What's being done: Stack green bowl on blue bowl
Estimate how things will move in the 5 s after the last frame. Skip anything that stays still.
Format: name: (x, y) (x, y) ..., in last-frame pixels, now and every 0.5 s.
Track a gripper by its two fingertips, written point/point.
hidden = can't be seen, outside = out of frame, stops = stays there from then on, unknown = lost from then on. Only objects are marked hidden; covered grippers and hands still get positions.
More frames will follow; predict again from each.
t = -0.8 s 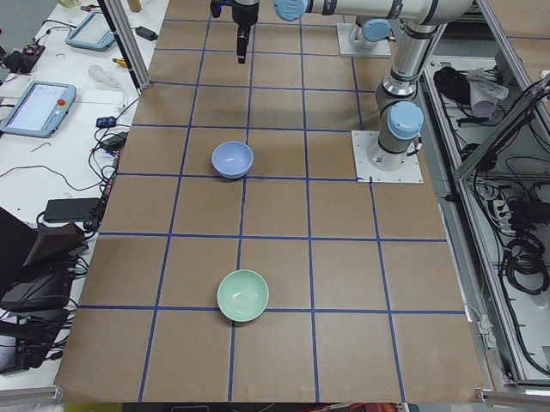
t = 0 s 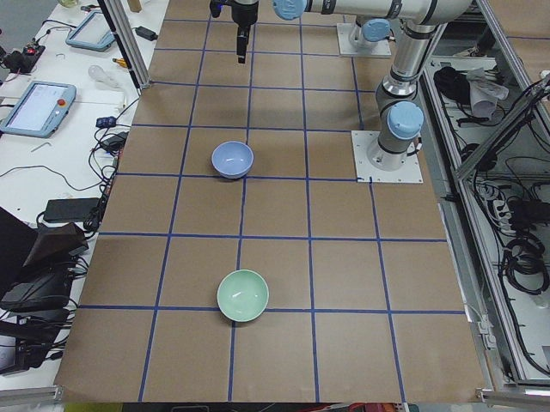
black robot gripper: (242, 64)/(242, 58) (244, 82)/(241, 76) (246, 115)/(242, 108) (251, 177)/(245, 170) (255, 239)/(249, 233) (265, 281)/(254, 277) (269, 295)/(256, 292) (269, 300)/(256, 296) (268, 300)/(257, 297) (265, 295)/(258, 292) (262, 289)/(259, 288)

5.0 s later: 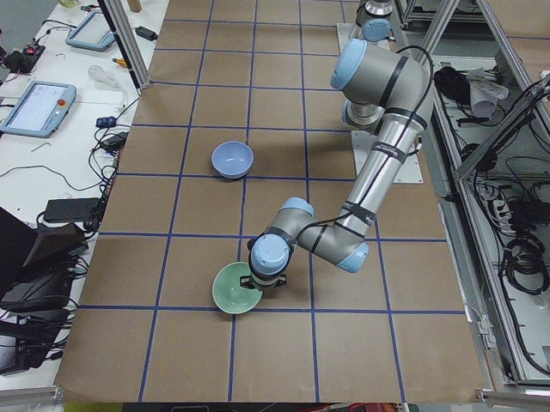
green bowl: (237, 288) (227, 264) (225, 229) (224, 191) (224, 153) (226, 150) (229, 153) (232, 157) stops
black robot gripper: (262, 289)/(259, 288) (254, 265)/(250, 263) (250, 229)/(247, 227) (247, 192)/(244, 190) (245, 155)/(241, 153) (246, 149)/(240, 148) (249, 150)/(240, 150) (251, 151)/(239, 152) (255, 126)/(239, 133) (259, 94)/(239, 107) (260, 59)/(248, 77)

